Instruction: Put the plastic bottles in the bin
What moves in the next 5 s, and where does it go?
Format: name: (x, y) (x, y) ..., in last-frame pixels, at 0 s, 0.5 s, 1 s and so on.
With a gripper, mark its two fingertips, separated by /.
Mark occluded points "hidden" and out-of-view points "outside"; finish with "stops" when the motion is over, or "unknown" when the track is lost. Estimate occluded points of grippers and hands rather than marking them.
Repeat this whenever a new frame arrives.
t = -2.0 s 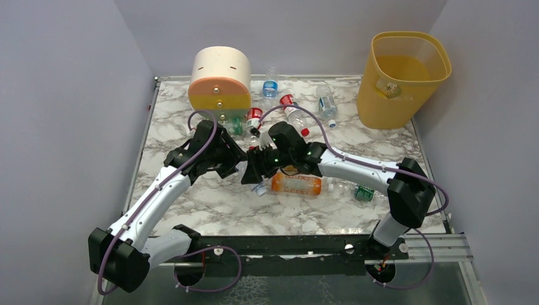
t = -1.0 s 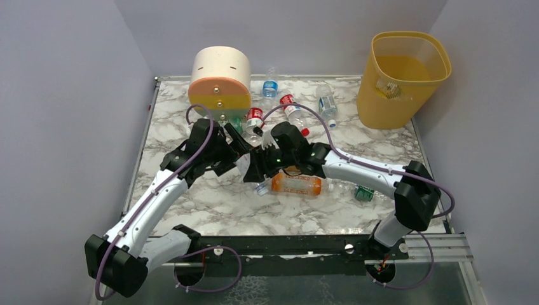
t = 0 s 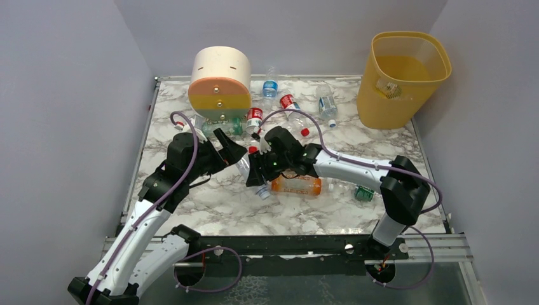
clear bottle with pale label: (253, 174) (252, 164) (297, 98) (381, 40) (416, 29) (397, 75) (389, 88) stops
robot's left gripper: (227, 158)/(246, 149) (226, 157)/(245, 149) (225, 154)/(245, 146) (231, 158)/(250, 151) (234, 158)/(253, 150) (235, 158)/(254, 151) (236, 160)/(255, 153) (236, 168)/(255, 161) (235, 171)/(253, 165) stops
robot's right gripper: (247, 184)/(256, 180) (246, 177)/(255, 172) (286, 110)/(296, 110) (377, 32)/(386, 37) (400, 32)/(408, 39) (401, 33)/(414, 47) (384, 43)/(398, 56) (299, 111)/(316, 111) (277, 169)/(293, 160) (277, 184)/(293, 172) (277, 195)/(292, 182)

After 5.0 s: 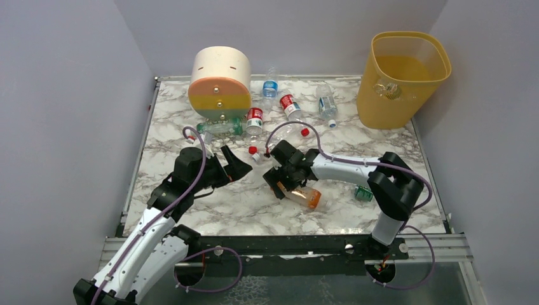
orange bottle: (298, 193) (294, 192) (287, 174) (304, 122) (346, 65) (384, 45) hidden (392, 56) (396, 69) (398, 79) (398, 80)
robot's right gripper: (277, 195)/(292, 182) (272, 190)/(283, 180) (262, 167)/(274, 157) (276, 112)/(291, 105) (334, 38)/(352, 38) (390, 2)/(409, 8) outside/(428, 7) (407, 4)/(431, 20) (399, 3)/(424, 19) (325, 24)/(350, 24) (274, 133)/(293, 125)

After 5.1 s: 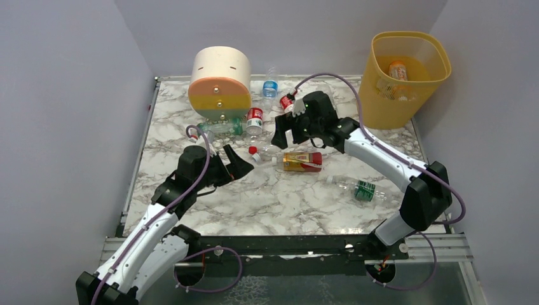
red and gold bottle: (299, 162) (299, 162) (299, 162) (302, 165) (301, 172) (299, 179) (298, 180) (293, 168) (306, 124) (359, 59) (404, 44)
robot's right gripper: (273, 140)/(292, 132) (278, 152)/(297, 142) (282, 158)/(300, 146) (284, 166)/(302, 155) (281, 177)/(298, 163) (283, 185)/(299, 171) (282, 182)/(295, 171) (276, 166)/(290, 156) (283, 120)/(299, 113) (351, 33)/(372, 35) (409, 20)/(428, 29)

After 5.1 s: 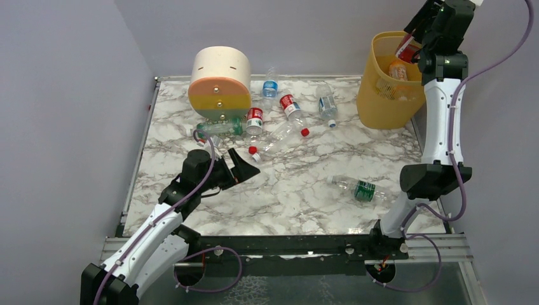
red and gold bottle: (412, 44) (399, 57) (387, 66) stops
clear bottle with green label: (359, 190) (359, 190) (359, 190) (359, 190) (359, 190) (359, 190) (359, 189) (360, 188) (355, 188) (333, 183) (315, 176)
robot's left gripper: (244, 177)/(260, 171) (245, 177)/(260, 170) (245, 176)/(260, 170) (267, 167)/(284, 167) (314, 166)/(331, 179) (349, 166)/(360, 187) (352, 171)/(360, 193) (347, 181)/(353, 199) (342, 185)/(348, 198) (315, 182)/(324, 196) (293, 182)/(304, 193)
robot's right gripper: (415, 18)/(433, 27) (404, 26)/(426, 39) (398, 28)/(421, 42) (372, 44)/(395, 54) (370, 60)/(393, 65) (364, 73)/(385, 74) (359, 85)/(378, 86) (355, 88)/(374, 89) (353, 89)/(371, 90) (350, 93)/(367, 96) (347, 95)/(363, 98)

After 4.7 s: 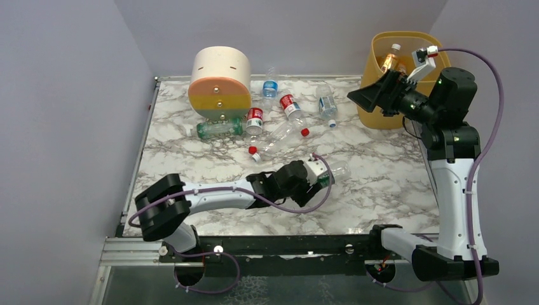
clear bottle with green label: (323, 179) (309, 174) (303, 169) (300, 165) (298, 161) (296, 158) (295, 158) (295, 156) (298, 134) (320, 86) (362, 45)
robot's left gripper: (305, 182)/(314, 195) (290, 181)/(302, 192) (285, 180)/(298, 190) (283, 175)/(296, 185) (282, 170)/(295, 180) (281, 169)/(294, 177) (279, 167)/(297, 179) (274, 162)/(297, 175) (261, 162)/(283, 172) (264, 170)/(286, 181) (270, 172)/(291, 184)
robot's right gripper: (350, 93)/(367, 95) (345, 97)/(360, 101) (340, 103)/(354, 109) (325, 124)/(339, 130) (310, 137)/(323, 141) (300, 143)/(312, 146) (298, 143)/(307, 145) (300, 142)/(310, 144) (301, 123)/(312, 124) (315, 69)/(331, 71) (365, 34)/(387, 40)

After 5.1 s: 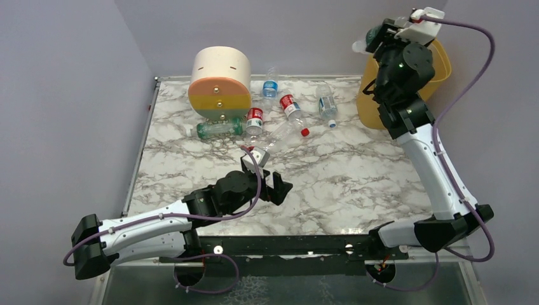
clear bottle with green label: (376, 38) (418, 33) (409, 51) (411, 69) (414, 73) (417, 72) stops
robot's left gripper: (271, 172)/(292, 184) (273, 173)/(294, 185) (271, 173)/(292, 185) (270, 174)/(291, 186) (269, 153)/(294, 162) (259, 137)/(283, 143) (268, 133)/(288, 142) (268, 137)/(285, 147) (270, 144)/(285, 151) (269, 156)/(283, 163) (272, 152)/(284, 159)
robot's right gripper: (384, 26)/(406, 33) (437, 5)/(458, 18) (423, 33)/(440, 44) (414, 44)/(439, 59) (410, 32)/(436, 46) (367, 73)/(386, 81) (355, 92)/(371, 97) (352, 100)/(368, 105) (350, 104)/(365, 108) (348, 106)/(363, 111) (347, 110)/(361, 115)

